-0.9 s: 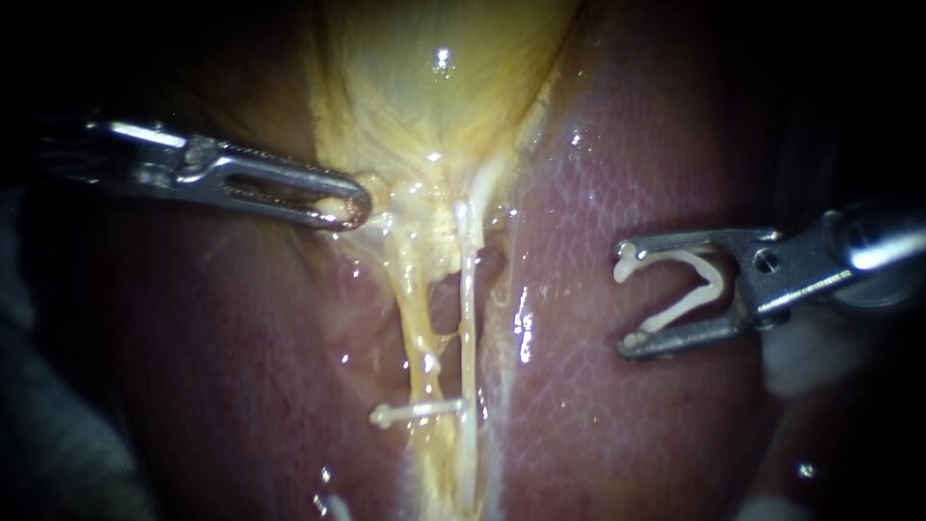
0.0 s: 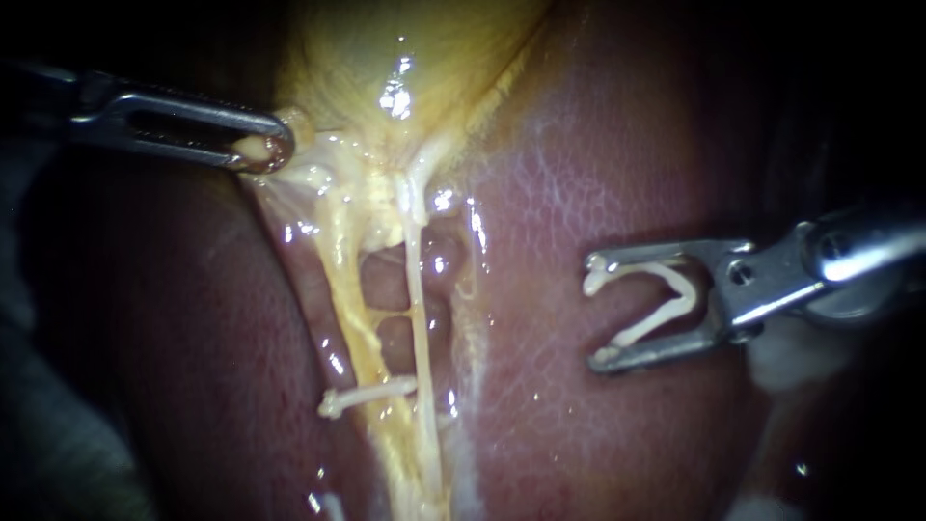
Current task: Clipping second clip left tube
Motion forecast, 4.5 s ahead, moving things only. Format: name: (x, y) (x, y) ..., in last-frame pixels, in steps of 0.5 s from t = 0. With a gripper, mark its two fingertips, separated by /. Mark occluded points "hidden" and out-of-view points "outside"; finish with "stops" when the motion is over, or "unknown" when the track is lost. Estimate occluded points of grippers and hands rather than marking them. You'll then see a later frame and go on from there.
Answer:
white surgical clip: (642, 304) (557, 322) (471, 339) (444, 350) (426, 342) (406, 344) (381, 356) (360, 377) (349, 377) (348, 375)
right gripper: (587, 260)/(589, 363) (505, 284)/(503, 379) (422, 307)/(417, 395) (392, 322)/(395, 405) (380, 316)/(376, 395) (365, 318)/(356, 395) (339, 330)/(332, 412) (315, 350)/(309, 432) (299, 367)/(295, 418) (295, 373)/(295, 398)

